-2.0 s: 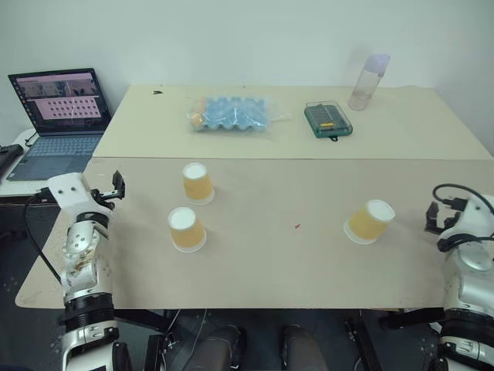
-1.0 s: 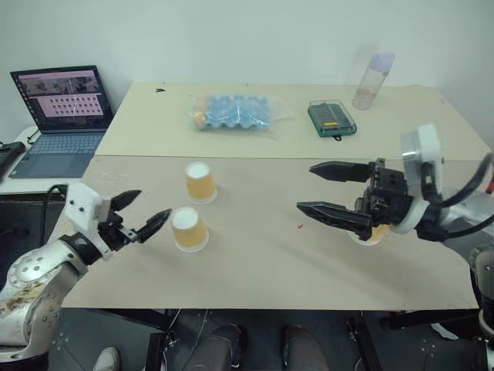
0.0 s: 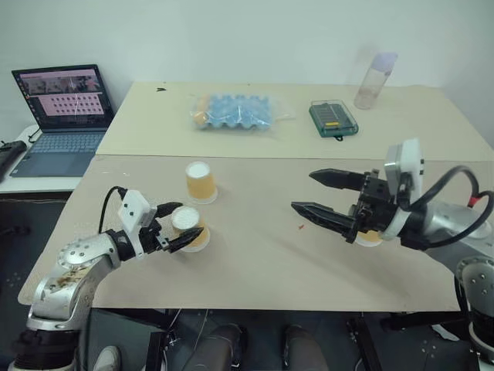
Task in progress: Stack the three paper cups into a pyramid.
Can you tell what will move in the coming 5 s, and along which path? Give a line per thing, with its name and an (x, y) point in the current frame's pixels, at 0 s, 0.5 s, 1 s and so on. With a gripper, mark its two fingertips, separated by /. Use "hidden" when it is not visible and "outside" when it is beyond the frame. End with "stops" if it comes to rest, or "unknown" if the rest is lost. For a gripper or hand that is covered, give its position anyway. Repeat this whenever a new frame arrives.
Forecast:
yellow paper cup: (189, 229) (191, 224) (211, 211) (254, 213) (298, 214) (300, 215) (299, 219) stops
yellow paper cup: (201, 182) (202, 182) (206, 181) (205, 181) (204, 182) (204, 182) (204, 182) (206, 181) (211, 180) stops
left gripper: (183, 204)/(204, 228) (190, 200)/(207, 220) (211, 187)/(226, 205) (260, 189)/(271, 209) (309, 192)/(316, 213) (313, 190)/(318, 213) (297, 161)/(312, 188) (237, 102)/(271, 120) (195, 164)/(225, 170) (194, 178)/(225, 182) (199, 167)/(229, 170)
right gripper: (291, 204)/(309, 175) (292, 204)/(312, 175) (308, 199)/(330, 170) (326, 206)/(350, 178) (343, 213)/(370, 187) (343, 207)/(369, 180) (339, 205)/(364, 178) (338, 204)/(361, 179) (336, 202)/(358, 176) stops

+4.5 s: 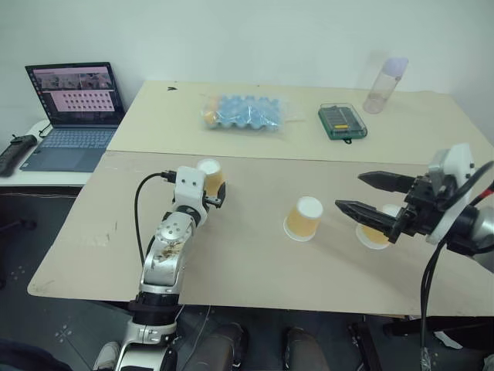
yellow paper cup: (211, 180) (211, 180) (211, 180) (245, 175) (260, 210) (268, 217) (268, 217) (268, 217) (268, 217) (264, 217) (263, 216)
yellow paper cup: (381, 227) (381, 227) (381, 227) (381, 227) (378, 225) (376, 224) (376, 224) (376, 224) (376, 224) (373, 222) (372, 222)
left gripper: (194, 178)/(225, 182) (199, 167)/(229, 170) (202, 165)/(226, 168) (243, 153)/(264, 172) (265, 188)/(276, 213) (276, 196)/(285, 223) (276, 195)/(285, 224) (275, 195)/(282, 227) (269, 184)/(269, 217) (261, 174)/(260, 209) (258, 170)/(257, 205)
right gripper: (335, 202)/(357, 176) (333, 205)/(357, 179) (334, 205)/(358, 180) (337, 201)/(362, 177) (345, 197)/(372, 173) (350, 196)/(379, 172) (350, 196)/(378, 172) (350, 196)/(378, 172) (349, 195)/(377, 170) (393, 228)/(427, 212) (386, 226)/(420, 216)

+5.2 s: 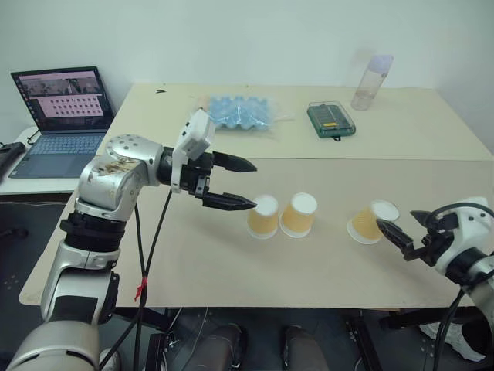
yellow paper cup: (372, 222) (370, 221) (370, 219) (369, 211) (351, 171) (317, 146) (283, 167) (280, 180) (280, 189) stops
left gripper: (258, 169)/(257, 205) (259, 169)/(258, 205) (255, 171)/(257, 206) (253, 172)/(255, 207) (243, 177)/(247, 211) (235, 181)/(241, 215) (235, 182)/(241, 216) (235, 181)/(241, 215) (235, 181)/(241, 215) (235, 181)/(241, 214) (217, 179)/(228, 208)
right gripper: (377, 220)/(410, 212) (360, 211)/(391, 204) (356, 205)/(387, 200) (355, 197)/(382, 191) (336, 162)/(364, 146) (300, 142)/(326, 116) (267, 164)/(287, 137) (263, 181)/(282, 152) (262, 192)/(278, 161) (263, 179)/(277, 150) (290, 142)/(310, 115)

